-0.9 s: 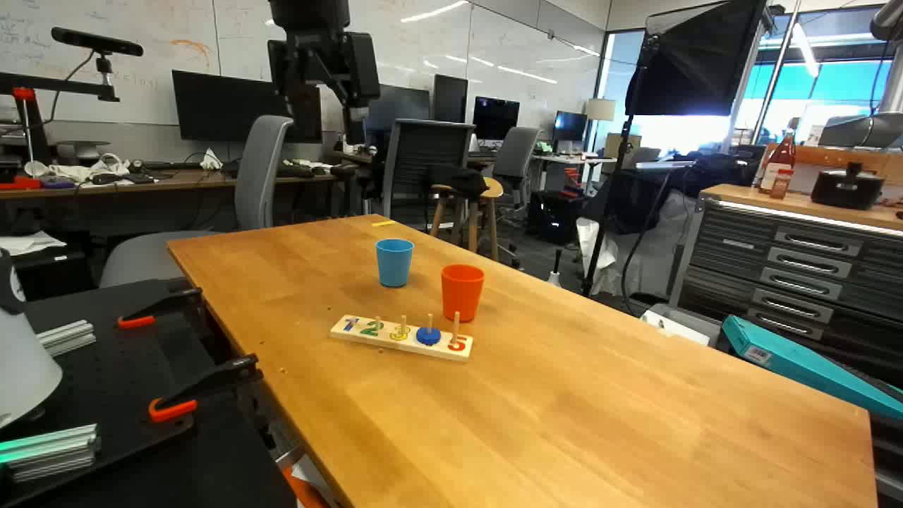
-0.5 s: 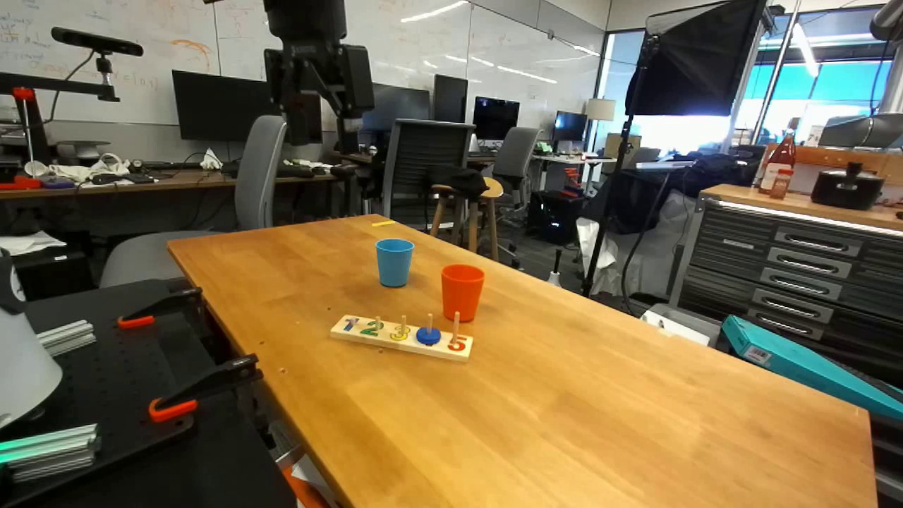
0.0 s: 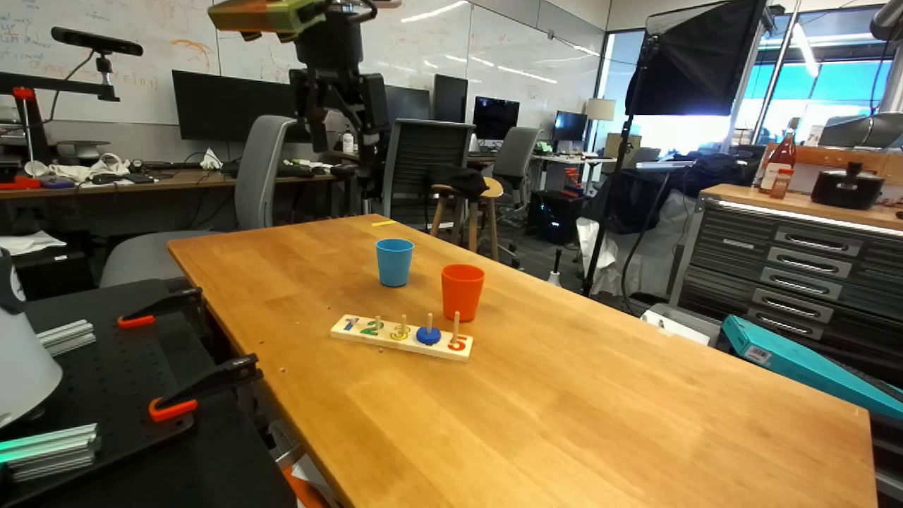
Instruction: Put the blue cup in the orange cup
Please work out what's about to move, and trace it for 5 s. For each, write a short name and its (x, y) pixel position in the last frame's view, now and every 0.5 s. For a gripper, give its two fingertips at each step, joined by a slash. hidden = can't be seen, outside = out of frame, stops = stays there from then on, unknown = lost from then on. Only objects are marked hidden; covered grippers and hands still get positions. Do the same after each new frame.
blue cup: (395, 262) (395, 262) (395, 262) (395, 262) (395, 262) (400, 260) (421, 250) (449, 238) (477, 226) (467, 247) (463, 258)
gripper: (367, 164)/(323, 154) (364, 205)/(328, 192) (374, 225)/(341, 215) (403, 243)/(372, 234) (395, 263)/(375, 257) (389, 261)/(387, 261) (405, 244)/(403, 244) (449, 221)/(447, 221) (468, 226)/(466, 226) (455, 251)/(453, 251) (448, 256)/(446, 255)

